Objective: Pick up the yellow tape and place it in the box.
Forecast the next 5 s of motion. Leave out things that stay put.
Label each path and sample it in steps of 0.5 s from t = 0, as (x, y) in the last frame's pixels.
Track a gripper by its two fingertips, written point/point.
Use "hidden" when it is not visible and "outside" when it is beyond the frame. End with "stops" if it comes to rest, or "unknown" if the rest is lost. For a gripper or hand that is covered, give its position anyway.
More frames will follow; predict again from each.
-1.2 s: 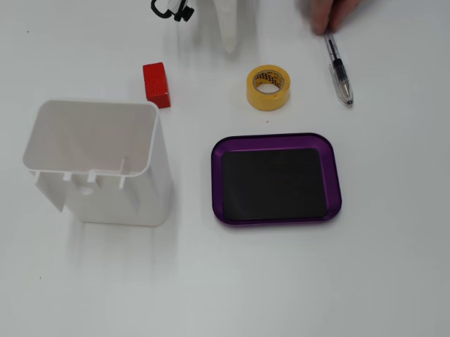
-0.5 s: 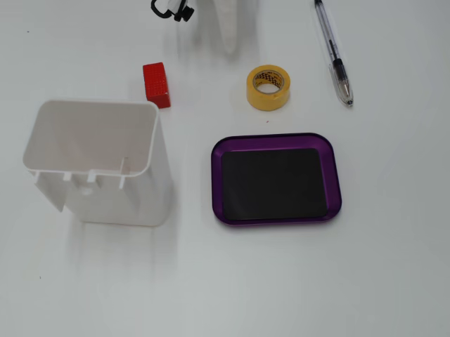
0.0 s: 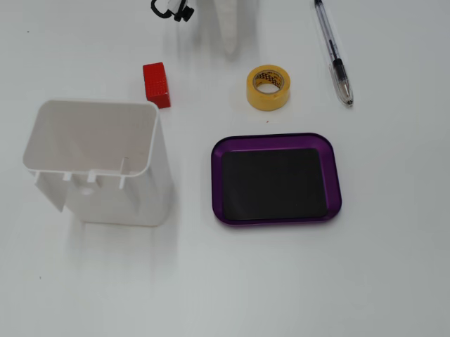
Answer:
yellow tape roll: (268, 87) (268, 87) (268, 87) (268, 87) (268, 87) (268, 87) (268, 87) (268, 87) (268, 87) (268, 84) (280, 77)
white robot gripper: (230, 51)/(229, 47) (230, 51)/(229, 47) (230, 51)/(229, 47) (230, 51)/(229, 47) (231, 51)/(229, 46) (236, 48)/(232, 44) (245, 50)/(239, 45) (259, 65)/(250, 52) (269, 74)/(257, 57) (266, 84)/(257, 65) (276, 75)/(268, 68)

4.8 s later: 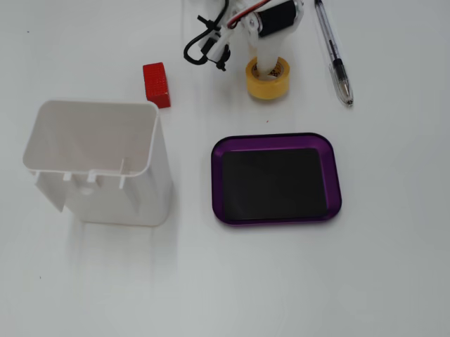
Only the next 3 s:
yellow tape roll: (267, 77) (300, 77) (271, 164) (265, 169) stops
white robot gripper: (264, 74)/(258, 65) (295, 76)/(284, 72) (268, 163)/(265, 150) (264, 125)/(259, 114) outside outside (202, 56)/(203, 51)

